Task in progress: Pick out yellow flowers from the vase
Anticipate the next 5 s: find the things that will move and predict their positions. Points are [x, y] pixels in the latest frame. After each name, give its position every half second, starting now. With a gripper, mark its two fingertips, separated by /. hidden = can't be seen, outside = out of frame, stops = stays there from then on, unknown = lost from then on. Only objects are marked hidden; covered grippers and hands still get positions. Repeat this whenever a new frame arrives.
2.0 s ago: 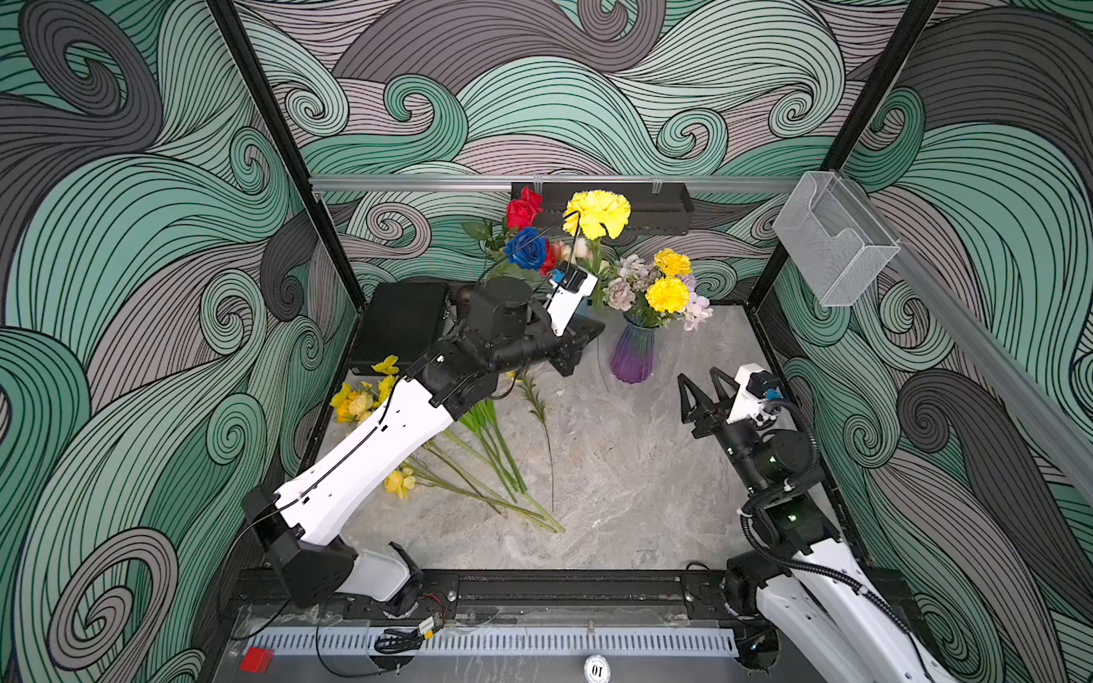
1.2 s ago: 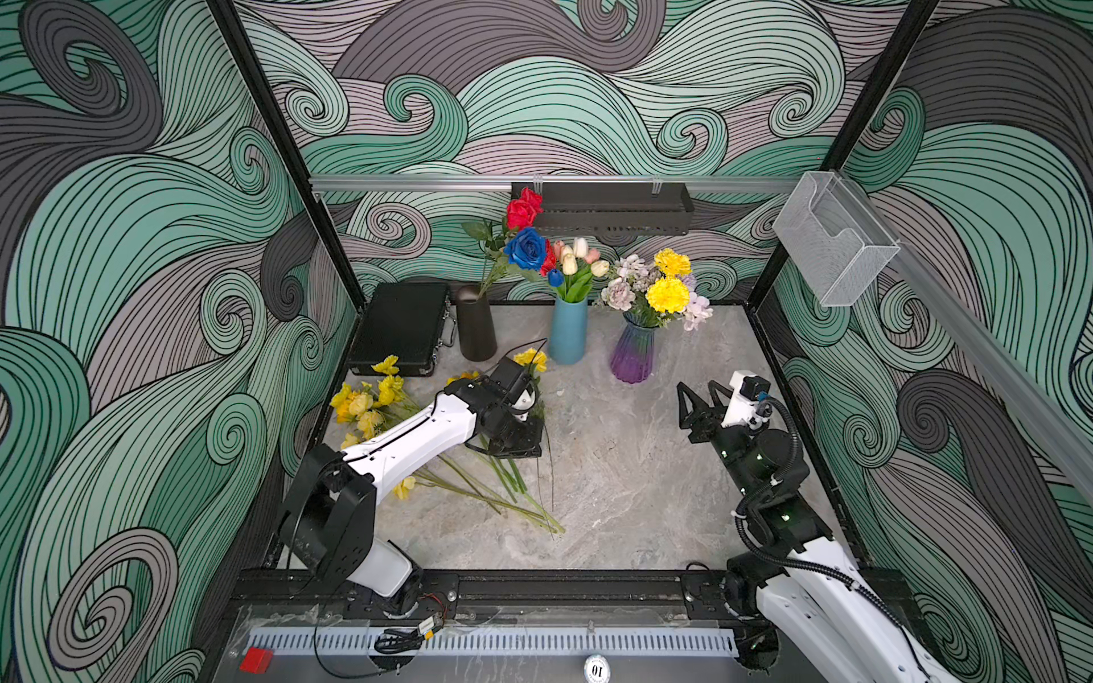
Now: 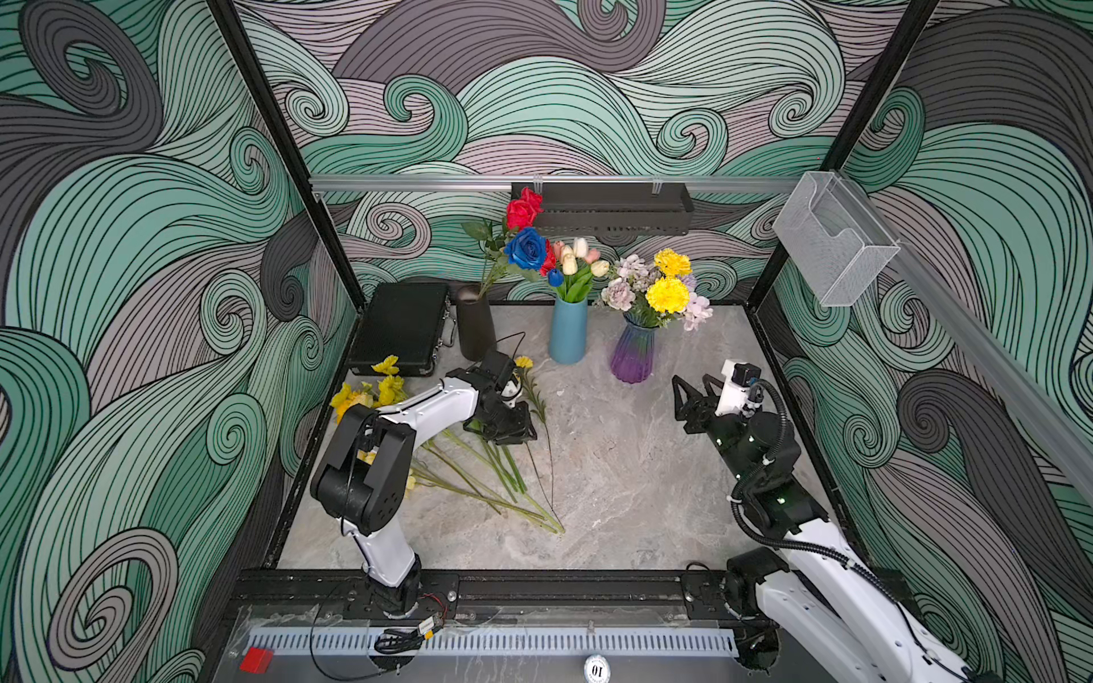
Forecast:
yellow carnation: [654, 321] [654, 321] [654, 321] [654, 321] [654, 320] [657, 314] [660, 306] stops
robot's left gripper: [522, 441]/[536, 437] [491, 408]/[516, 408] [474, 416]/[503, 417] [475, 413]/[504, 414] [489, 408]/[516, 411] [544, 369]/[570, 379] [600, 328]/[617, 339] [636, 323]/[646, 333] [647, 315]/[653, 321] [649, 312]/[656, 319] [653, 308]/[656, 310]
robot's right gripper: [675, 377]/[703, 377] [650, 354]/[678, 347] [641, 324]/[670, 314] [649, 300]/[673, 294] [652, 297]/[667, 294] [661, 282]/[676, 279] [667, 274]/[681, 270] stops

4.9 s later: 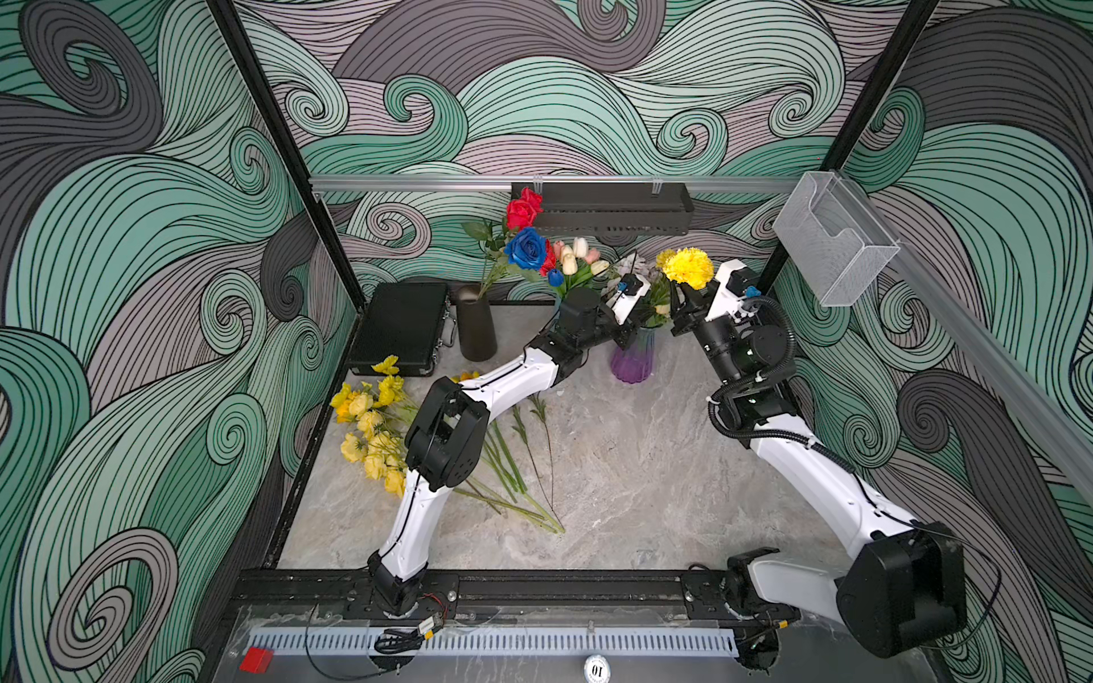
yellow carnation: [663, 301] [651, 292] [644, 278] [627, 241] [598, 299] [582, 344] [580, 360] [569, 363] [563, 366] [561, 395] [559, 421]
robot's left gripper: [652, 307]/[656, 311] [652, 312]/[654, 313] [648, 299]/[649, 300] [636, 282]/[637, 284] [610, 348]/[612, 349] [590, 390]/[591, 391] [580, 400]/[581, 401] [574, 399]/[575, 400] [575, 401]/[576, 402] [514, 386]/[546, 397] [468, 383]/[506, 384]
robot's right gripper: [671, 271]/[685, 267] [670, 271]/[686, 267] [682, 285]/[708, 279] [678, 322]/[703, 314] [627, 376]/[643, 358] [585, 410]/[593, 394] [579, 417]/[585, 406] [567, 424]/[573, 413] [565, 420]/[566, 418] [567, 433]/[567, 432] [566, 463]/[567, 463]

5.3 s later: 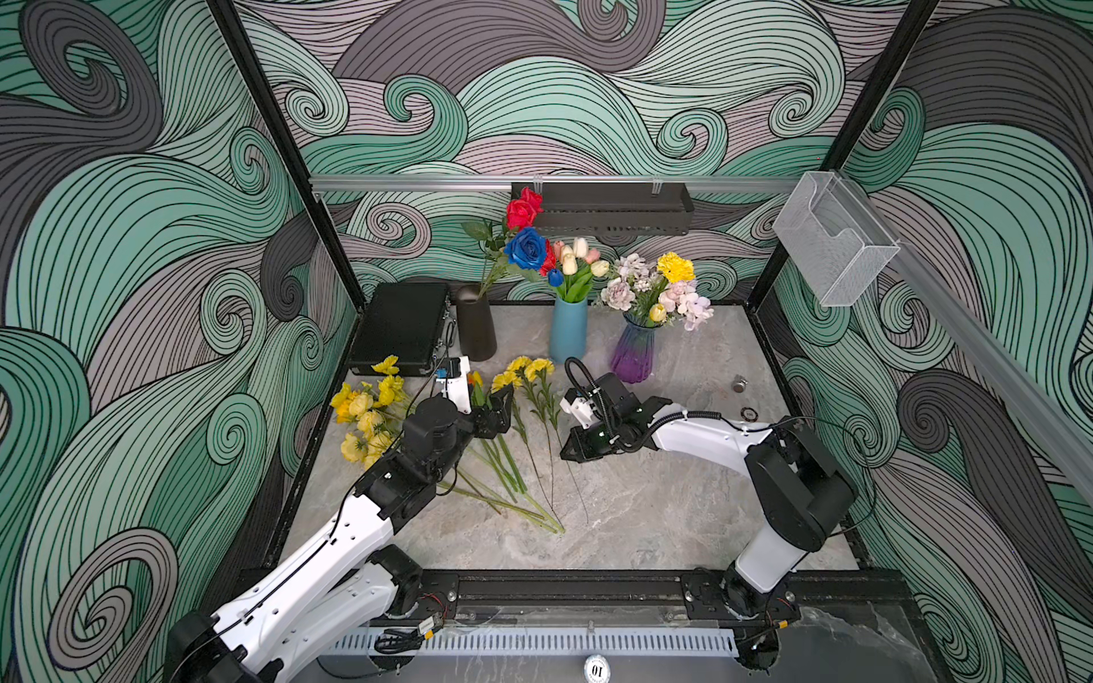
yellow carnation: [558, 435] [584, 441] stops
golden yellow carnation: [658, 307] [658, 307] [658, 307] [658, 307] [658, 307] [658, 307] [656, 304] [654, 292] [652, 281] stops
robot's left gripper: [473, 387]/[511, 388] [501, 381]/[536, 386] [587, 335]/[610, 347] [640, 293]/[652, 302] [655, 277]/[667, 285] [669, 280]/[682, 290] [670, 263]/[681, 269] [672, 258]/[680, 263] [670, 235]/[678, 240] stops
robot's right gripper: [561, 456]/[565, 456] [570, 428]/[581, 422] [670, 376]/[698, 368] [694, 383]/[724, 379] [689, 392]/[719, 388] [683, 396]/[713, 392] [679, 394]/[708, 390] [662, 391]/[690, 387] [643, 365]/[668, 358] [623, 333]/[644, 323] [629, 315]/[646, 308]

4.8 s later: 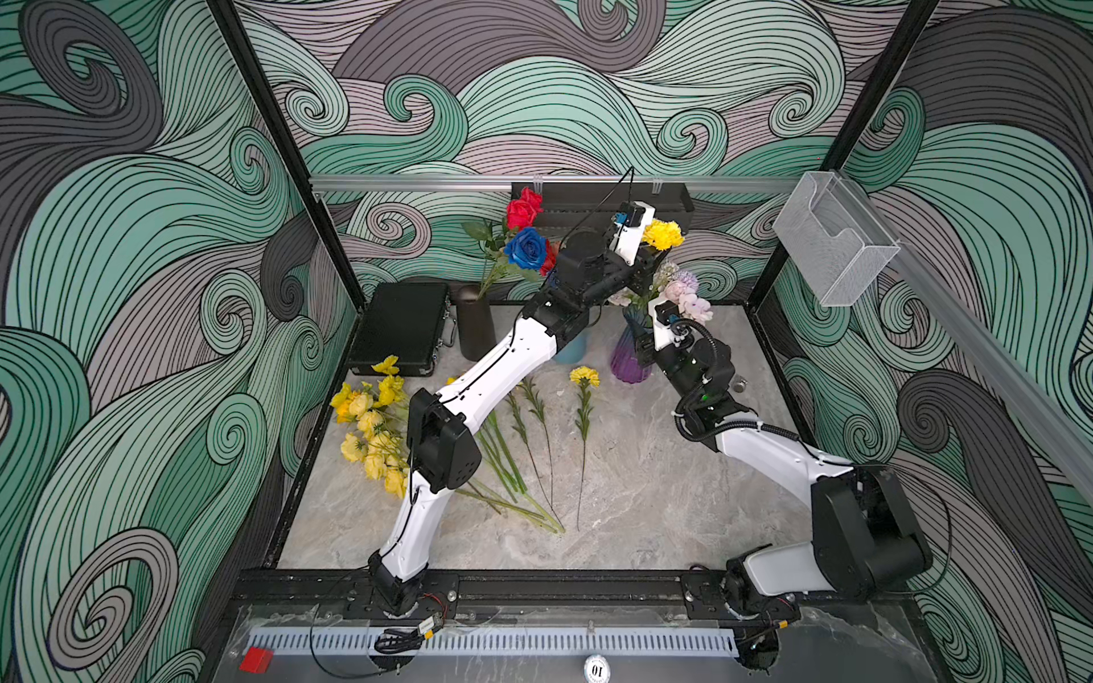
golden yellow carnation: [649, 283] [649, 283] [649, 283] [668, 255] [686, 240] [644, 315] [587, 413] [564, 438] stops
robot's left gripper: [664, 241]/[672, 245] [664, 240]/[671, 244] [661, 240]/[671, 246] [601, 264]/[631, 279] [534, 343]/[572, 356] [462, 398]/[508, 399] [434, 412]/[482, 409] [433, 419]/[480, 421] [434, 415]/[481, 418] [382, 393]/[427, 380] [382, 404]/[424, 394]
robot's right gripper: [628, 316]/[646, 308] [633, 305]/[642, 300] [633, 303]/[635, 302] [643, 285]/[644, 284] [654, 272]/[655, 272] [603, 368]/[604, 368] [575, 453]/[576, 452] [556, 444]/[559, 443] [561, 438]/[573, 433] [652, 403]/[696, 395] [679, 389]/[721, 389]

